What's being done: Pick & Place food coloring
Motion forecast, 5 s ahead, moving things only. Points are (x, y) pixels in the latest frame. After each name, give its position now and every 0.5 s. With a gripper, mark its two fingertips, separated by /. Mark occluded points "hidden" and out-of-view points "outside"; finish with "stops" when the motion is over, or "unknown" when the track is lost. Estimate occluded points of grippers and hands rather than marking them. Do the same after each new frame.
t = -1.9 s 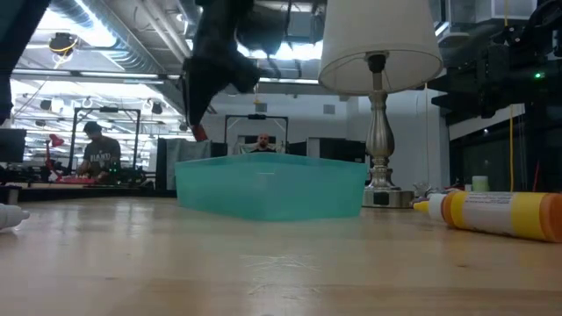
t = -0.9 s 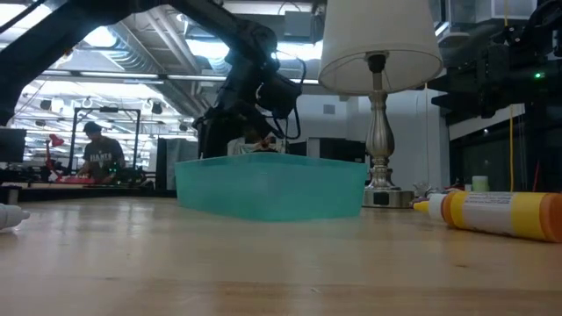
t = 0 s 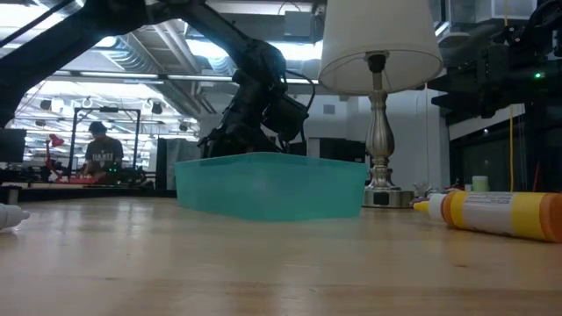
robot's left gripper: (202, 189)/(204, 189) (207, 184)/(214, 184) (219, 145)/(229, 144) (211, 87)/(222, 88) (154, 80)/(168, 76) (75, 80)/(116, 71) outside/(42, 75) outside outside outside outside

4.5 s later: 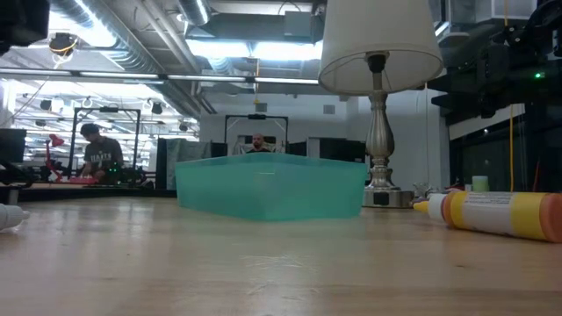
robot's left gripper: outside outside outside outside outside outside outside/(3, 214) outside/(2, 216) outside outside outside

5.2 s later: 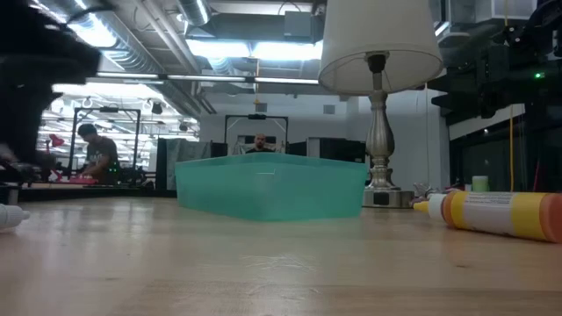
dark food coloring bottle: (28, 157) (128, 107) (162, 111) (205, 128) (230, 138) hidden hidden hidden hidden hidden hidden
robot's left gripper: (21, 160)/(28, 162) (124, 113)/(126, 111) (155, 112)/(158, 110) (217, 120)/(224, 117) (222, 147)/(230, 145) (220, 170)/(228, 169) (215, 178)/(223, 178) (232, 168)/(239, 167) (231, 166)/(239, 165) (214, 176)/(223, 176) (212, 184)/(222, 184)

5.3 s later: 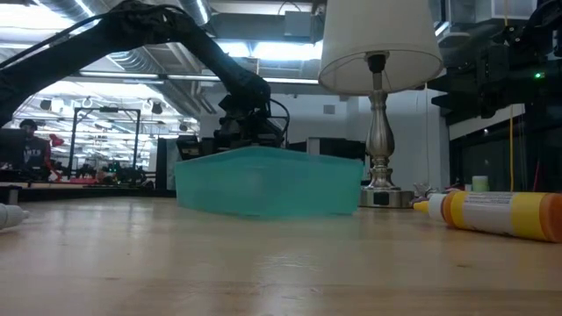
robot's left gripper: (211, 184)/(223, 184) (214, 179)/(226, 179) (222, 155)/(237, 152) (219, 105)/(232, 96) (189, 71)/(190, 48) (76, 118)/(87, 104) (7, 156)/(55, 156) outside/(57, 215) outside/(64, 227) outside/(34, 229) outside/(20, 228)

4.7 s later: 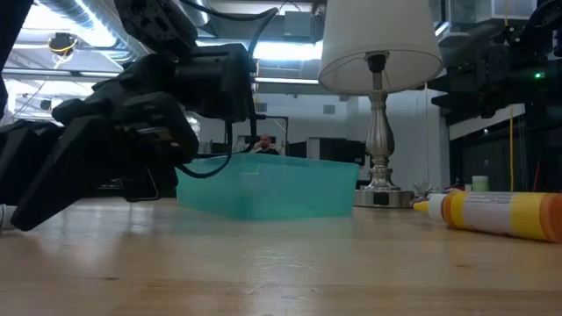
dark food coloring bottle with white cap: (2, 217) (10, 213) (17, 209) (38, 186) (132, 125) (213, 115) hidden hidden hidden hidden hidden
robot's left gripper: outside/(20, 229) outside/(16, 228) outside/(10, 229) (69, 196)/(77, 192) (150, 116)/(155, 110) (228, 105)/(230, 102) (242, 144)/(246, 143) (241, 171)/(246, 171) (236, 180)/(241, 180) stops

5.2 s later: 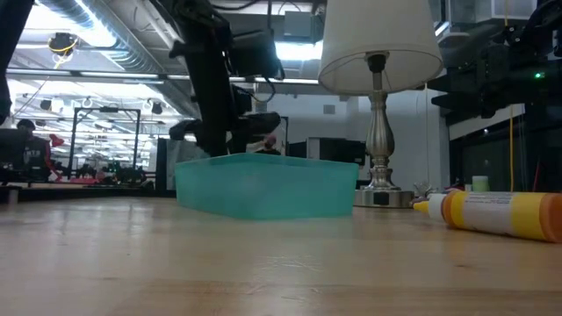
robot's left gripper: (233, 173)/(243, 173) (222, 144)/(245, 135) (130, 105)/(158, 77) outside/(18, 84) outside outside outside outside outside outside outside

